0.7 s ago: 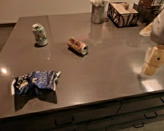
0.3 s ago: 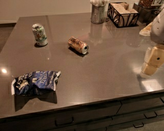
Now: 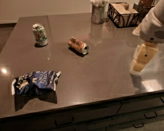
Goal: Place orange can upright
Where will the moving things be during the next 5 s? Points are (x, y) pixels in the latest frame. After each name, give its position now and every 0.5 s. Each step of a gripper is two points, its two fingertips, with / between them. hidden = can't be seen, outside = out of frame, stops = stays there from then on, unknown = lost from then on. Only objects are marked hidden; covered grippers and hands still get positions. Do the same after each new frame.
orange can: (78, 46) (78, 46) (78, 46) (78, 46) (78, 46) (78, 46) (78, 46) (78, 44) (79, 43) (79, 39) (79, 37)
robot gripper: (134, 73)/(133, 33) (115, 68)/(120, 32) (102, 62)/(111, 32) (90, 57)/(105, 33) (78, 52)/(99, 34) (74, 52)/(94, 36) (73, 53)/(91, 38) (75, 51)/(88, 39) (78, 49)/(85, 40) (81, 45)/(83, 36) (85, 41)/(82, 33)

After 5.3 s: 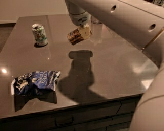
orange can: (79, 35) (80, 37) (80, 38) (80, 37) (79, 36) (76, 33) (75, 33) (72, 33) (69, 30) (69, 33) (70, 36)
robot gripper: (87, 38)/(82, 30) (88, 37)/(80, 30) (89, 36)/(78, 29) (89, 35)/(78, 28) (89, 33)/(77, 27) (84, 31)/(73, 25) (81, 30)/(70, 25) (77, 28)/(66, 26) (72, 24)/(62, 27) (72, 27)/(62, 31) (73, 30)/(63, 34)

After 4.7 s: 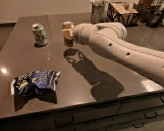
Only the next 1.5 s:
orange can: (69, 34) (70, 36) (72, 38) (73, 40)
robot gripper: (72, 28)/(62, 32) (74, 31)/(64, 34) (75, 33)/(66, 37) (76, 34)/(67, 38)

